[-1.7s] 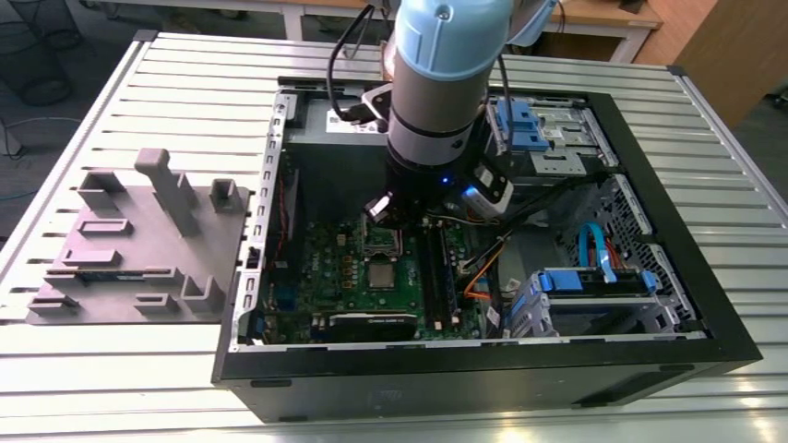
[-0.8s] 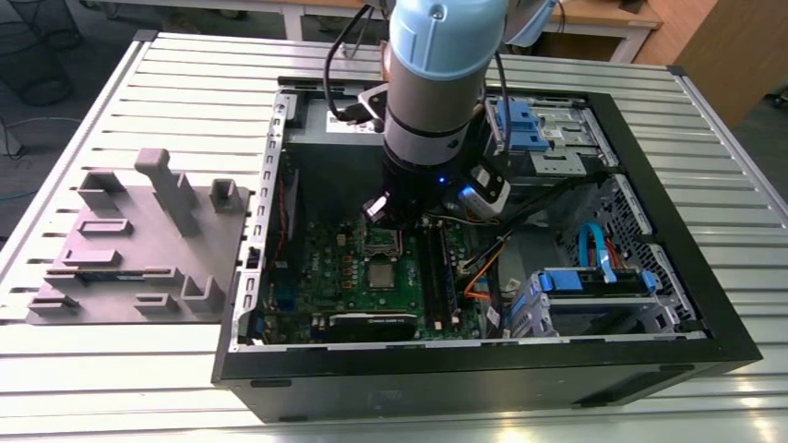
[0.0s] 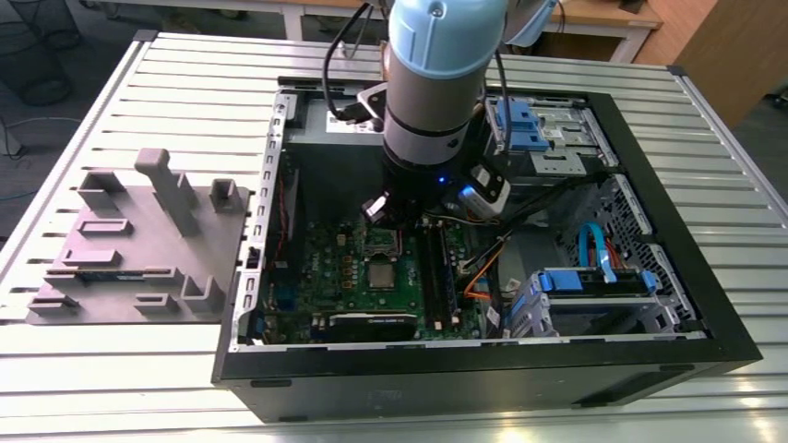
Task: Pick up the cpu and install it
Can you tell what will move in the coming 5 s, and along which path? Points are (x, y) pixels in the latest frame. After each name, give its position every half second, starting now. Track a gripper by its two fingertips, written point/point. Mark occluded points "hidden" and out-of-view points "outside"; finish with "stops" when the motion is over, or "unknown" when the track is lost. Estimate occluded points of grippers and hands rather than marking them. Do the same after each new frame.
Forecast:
metal CPU socket load plate: (382, 236) (382, 236) (382, 237) (382, 238) (382, 240) (382, 242) (382, 245) (382, 247) (382, 250) (382, 254) (382, 258)
gripper: (410, 232)/(410, 233) (410, 233)/(410, 233) (411, 232)/(410, 232) (411, 232)/(411, 233) (412, 234)/(411, 234) (412, 236)/(411, 236) (412, 238)/(412, 238) (413, 240)/(412, 241) (413, 244)/(413, 244) (414, 248)/(413, 248) (415, 253)/(414, 254)

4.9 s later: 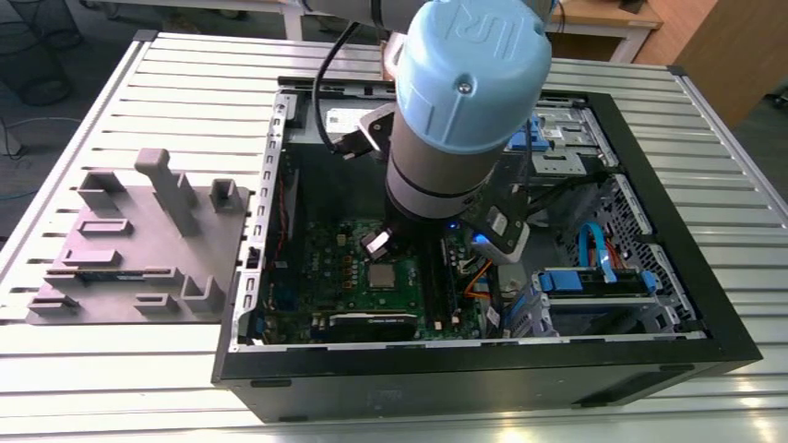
metal CPU socket load plate: (382, 257) (382, 262) (382, 268) (382, 273) (382, 278) stops

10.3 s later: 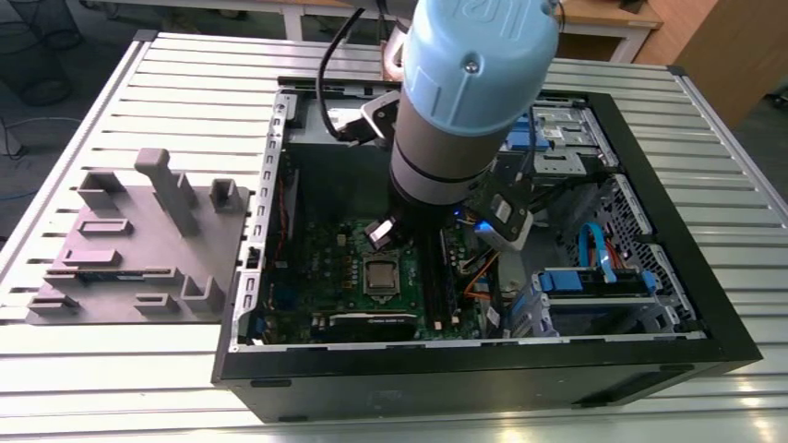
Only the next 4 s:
gripper: (417, 243)/(417, 243) (412, 244)/(411, 244) (404, 245)/(404, 245) (402, 248)/(401, 248) (401, 253)/(400, 254) stops

